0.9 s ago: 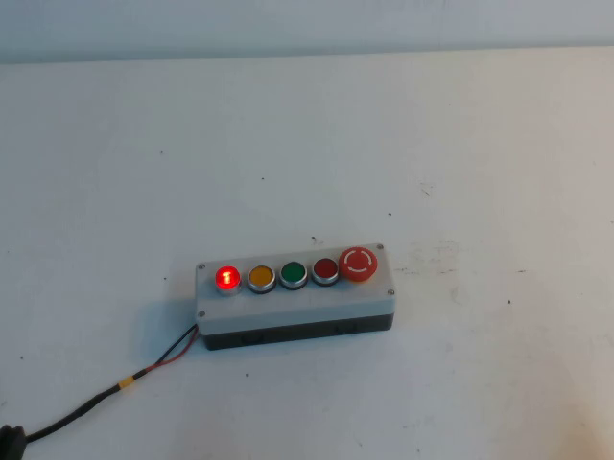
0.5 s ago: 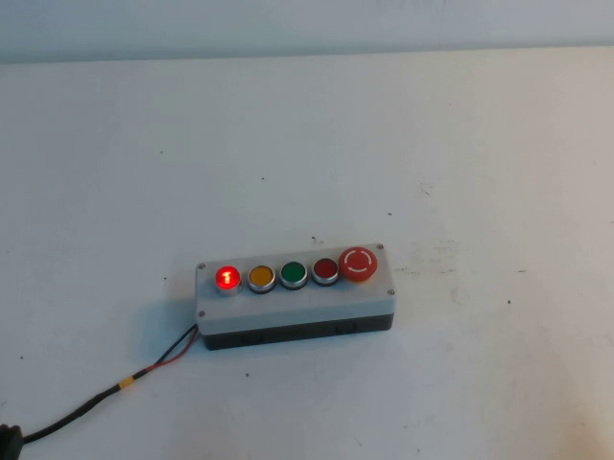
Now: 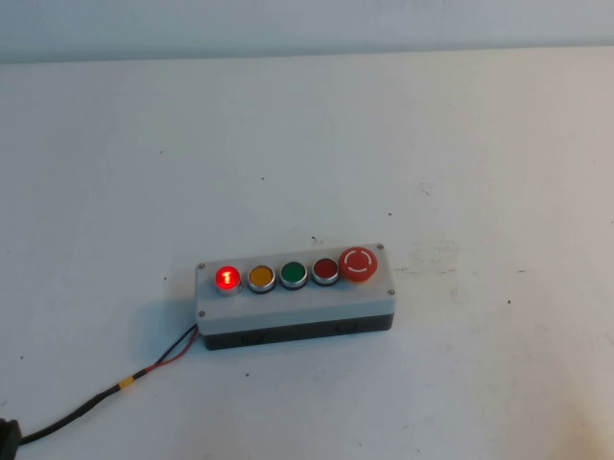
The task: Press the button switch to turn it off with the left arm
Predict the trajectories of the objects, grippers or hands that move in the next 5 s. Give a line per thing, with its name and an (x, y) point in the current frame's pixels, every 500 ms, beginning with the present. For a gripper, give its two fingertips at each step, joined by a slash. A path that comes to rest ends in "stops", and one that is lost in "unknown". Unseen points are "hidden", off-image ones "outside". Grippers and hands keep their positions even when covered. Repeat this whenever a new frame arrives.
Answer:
robot's left gripper: (8, 438)/(8, 438) outside (29, 378)/(29, 378) (144, 274)/(144, 274) (229, 257)/(229, 257) (230, 272)/(230, 272) (235, 282)/(235, 282) (220, 229)/(220, 229) (104, 269)/(104, 269) (61, 325)/(61, 325) outside

